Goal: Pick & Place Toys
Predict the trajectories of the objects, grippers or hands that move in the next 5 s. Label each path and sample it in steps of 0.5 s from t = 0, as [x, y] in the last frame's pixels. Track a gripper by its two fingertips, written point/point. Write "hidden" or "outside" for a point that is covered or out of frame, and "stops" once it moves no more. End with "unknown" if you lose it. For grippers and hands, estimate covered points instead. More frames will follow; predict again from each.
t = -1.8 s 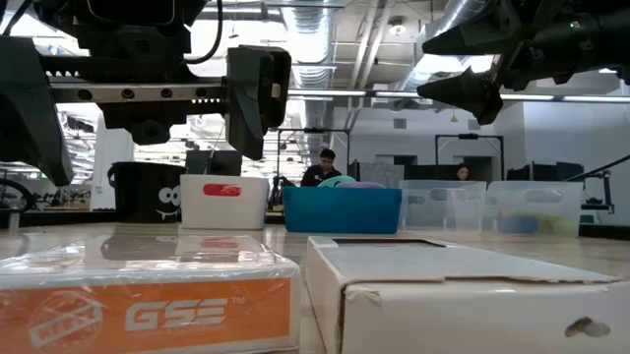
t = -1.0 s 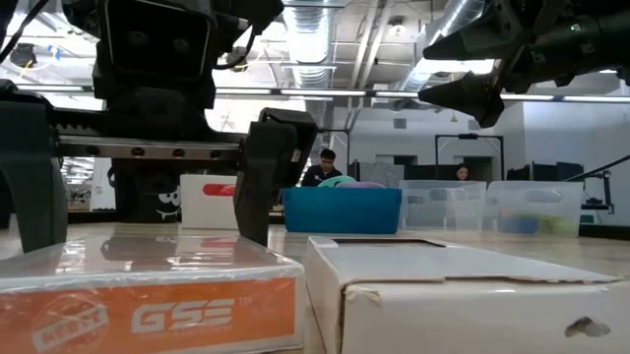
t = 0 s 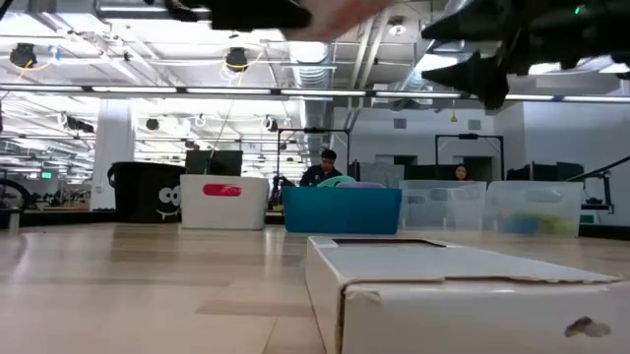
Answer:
orange GSE card box: [337, 8] [353, 43] [367, 2] [370, 0] [367, 1] [364, 3] [364, 11] [407, 21] [462, 70] [469, 126] [439, 168]
robot's left gripper: [342, 27]/[309, 26] [343, 68]/[329, 47] [363, 21]/outside [363, 24]/outside [361, 34]/outside [359, 27]/outside [351, 44]/outside [353, 48]/outside [318, 7]/outside [319, 12]/outside [318, 25]/outside
robot's right gripper: [420, 40]/[419, 78] outside [403, 22]/outside [390, 26]/outside [392, 25]/[418, 2] outside outside [380, 6]/[383, 1] [469, 75]/[473, 74] [452, 126]/[458, 126] [423, 147]/[435, 147]

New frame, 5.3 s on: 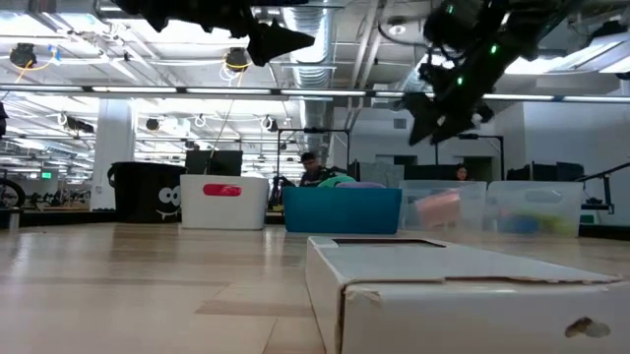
orange GSE card box: [438, 208] [436, 219] [435, 225] stops
white cardboard box: [451, 297] [451, 297] [451, 297] [451, 297] [451, 297] [451, 297] [451, 297] [446, 276] [424, 248] [390, 237] [371, 235]
robot's left gripper: [314, 39]/outside [290, 30]/outside [308, 49]/[229, 9] [370, 116]/[279, 142] [421, 150]/[314, 191] [436, 120]/[312, 171] [448, 130]/[373, 171] [453, 213]/[406, 272] [397, 228]/[391, 266] [356, 200]/[365, 242] [351, 162]/[363, 196]
robot's right gripper: [409, 146]/[429, 145] [400, 66]/[407, 84] outside/[454, 12] outside/[449, 11] outside/[450, 12] outside/[450, 13] outside/[445, 17] stops

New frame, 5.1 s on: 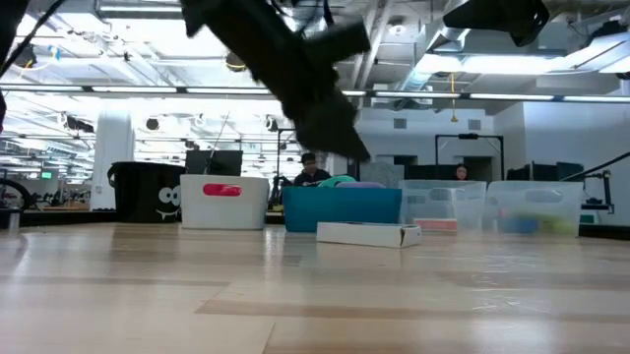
white cardboard box: [368, 235] [368, 235] [368, 235] [361, 234] [348, 234] [341, 233] [335, 233] stops
robot's left gripper: [351, 137]/[366, 164] [321, 63]/[320, 44] [263, 28]/outside [250, 31]/outside [250, 31]/outside [250, 31]/outside [250, 31]/outside [250, 32]/outside [258, 28]/outside [264, 51]/[258, 18] [264, 53]/[259, 19]
robot's right gripper: outside/[444, 21] [441, 67]/[449, 100] [394, 206]/[419, 210] [383, 245]/[408, 241] [385, 250]/[397, 248] [384, 242]/[385, 241] [399, 223]/[406, 218] [451, 188]/[459, 182] [462, 180]/[458, 192] [400, 236]/[395, 239] [359, 241]/[357, 239]

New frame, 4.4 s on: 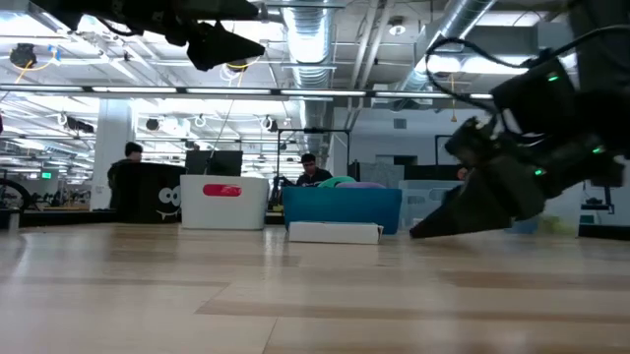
white cardboard box: [335, 233] [335, 233] [335, 232] [372, 203] [409, 175] [413, 195] [408, 210] stops
robot's left gripper: [263, 49]/[258, 15] [264, 53]/[259, 19] [264, 53]/[259, 19] [264, 53]/[259, 18] [263, 56]/[260, 15] [262, 58]/[261, 13] [262, 58]/[261, 13] [256, 25]/outside outside [145, 47]/outside [146, 52]/outside
robot's right gripper: [417, 232]/[412, 236] [363, 242]/[361, 240] [349, 244]/[351, 243] [346, 185]/[351, 192] [414, 125]/[436, 127] [402, 162]/[431, 168] [393, 157]/[423, 167] [453, 32]/[439, 77] outside [570, 1]/[511, 70] [534, 44]/[489, 99]

